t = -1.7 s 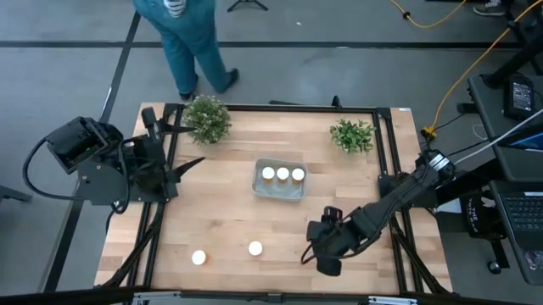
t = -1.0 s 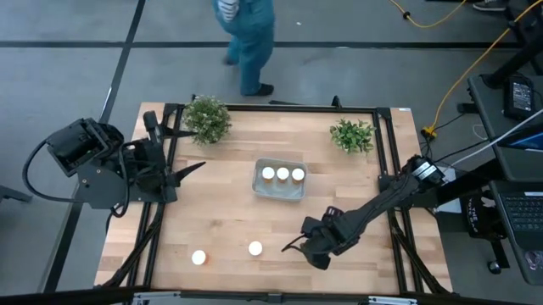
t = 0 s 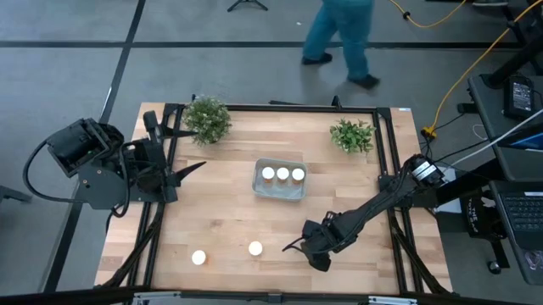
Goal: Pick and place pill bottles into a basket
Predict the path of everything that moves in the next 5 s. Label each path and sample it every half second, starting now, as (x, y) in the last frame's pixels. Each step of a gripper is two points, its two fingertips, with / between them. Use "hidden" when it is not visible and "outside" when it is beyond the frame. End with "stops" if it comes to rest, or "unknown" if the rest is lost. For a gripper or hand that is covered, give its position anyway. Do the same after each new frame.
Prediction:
robot's right gripper: (318, 254)/(324, 236) (317, 250)/(321, 236) (317, 250)/(321, 238) (304, 246)/(306, 234) (289, 214)/(290, 201) (288, 189)/(288, 177) (288, 194)/(288, 183) (294, 199)/(293, 189) (289, 200)/(289, 188) stops

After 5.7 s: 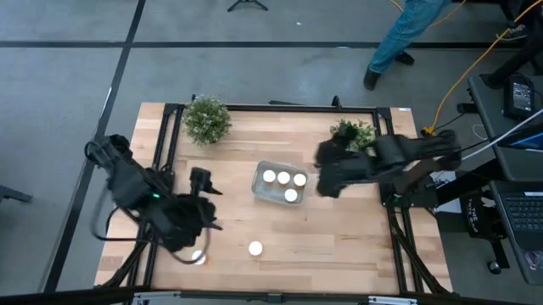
robot's left gripper: (222, 194)/(217, 217) (229, 199)/(227, 224) (250, 229)/(250, 253) (254, 236)/(255, 259) (254, 235)/(256, 258) (256, 240)/(257, 259) (255, 246)/(255, 257) (258, 245)/(259, 257) (272, 219)/(272, 231) (270, 191)/(270, 203) (267, 186)/(267, 197)
robot's right gripper: (315, 165)/(322, 145) (346, 175)/(353, 157) stops

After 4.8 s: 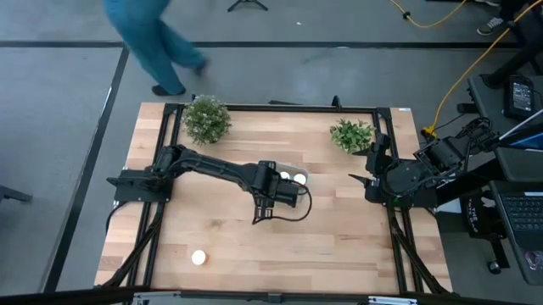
robot's left gripper: (269, 185)/(268, 197) (267, 187)/(266, 198) (267, 186)/(267, 198) (268, 183)/(269, 197) (266, 178)/(269, 195) (252, 161)/(262, 178) (229, 172)/(238, 193) (188, 149)/(196, 167) (183, 172)/(175, 188) (170, 177)/(152, 196) (177, 188)/(163, 200)
robot's right gripper: (349, 175)/(353, 155) (349, 176)/(353, 155) (350, 175)/(354, 155) (350, 175)/(354, 155) (351, 175)/(355, 154) (319, 205)/(315, 182) (259, 234)/(250, 212) (251, 224)/(247, 201) (257, 222)/(254, 200) (256, 218)/(255, 195) (251, 209)/(253, 187)

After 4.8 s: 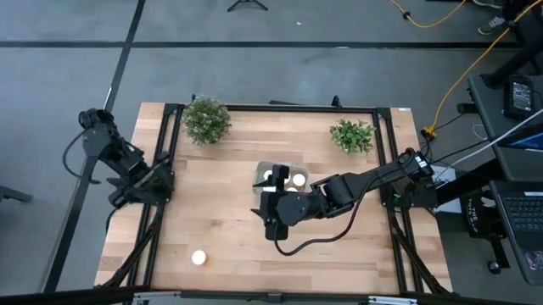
robot's left gripper: (175, 191)/(160, 206) (188, 186)/(177, 199) (213, 170)/(209, 181) (216, 156)/(216, 166) (215, 153)/(217, 162) (215, 153)/(217, 165) (217, 163)/(216, 175) stops
robot's right gripper: (252, 211)/(254, 188) (250, 207)/(253, 184) (252, 206)/(256, 184) (253, 192)/(254, 171) (250, 183)/(248, 162) (235, 193)/(234, 171) (236, 206)/(237, 183) (237, 207)/(238, 184) (236, 209)/(236, 187) (231, 241)/(228, 220) (227, 250)/(225, 230)

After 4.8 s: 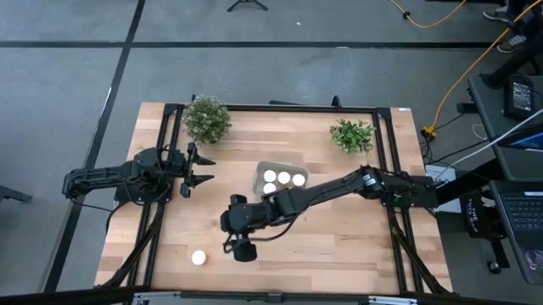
robot's left gripper: (216, 164)/(214, 176) (216, 164)/(214, 176) (216, 164)/(214, 176) (216, 164)/(214, 176) (215, 163)/(214, 174) (205, 140)/(204, 149) (204, 141)/(202, 149) (201, 131)/(198, 140) (220, 168)/(217, 181) (192, 219)/(192, 237) (187, 256)/(189, 277)
robot's right gripper: (224, 246)/(223, 225) (242, 257)/(237, 238) (268, 201)/(271, 181) (280, 180)/(285, 162) (275, 176)/(277, 158) (279, 169)/(279, 152) (305, 157)/(306, 140) (305, 155)/(307, 138) (306, 156)/(307, 139) (306, 157)/(307, 139) (306, 162)/(306, 144)

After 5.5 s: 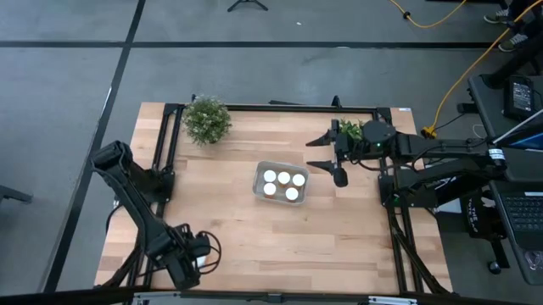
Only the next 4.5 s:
amber pill bottle with white cap: (199, 258) hidden hidden hidden hidden hidden hidden hidden (263, 177) (272, 179)
robot's left gripper: (193, 250)/(197, 271) (198, 248)/(201, 270) (201, 252)/(204, 273) (201, 247)/(204, 267) (201, 249)/(202, 261) (203, 242)/(205, 253) (216, 220)/(218, 232) (237, 188)/(237, 200) (262, 167)/(262, 179) (272, 171)/(270, 183)

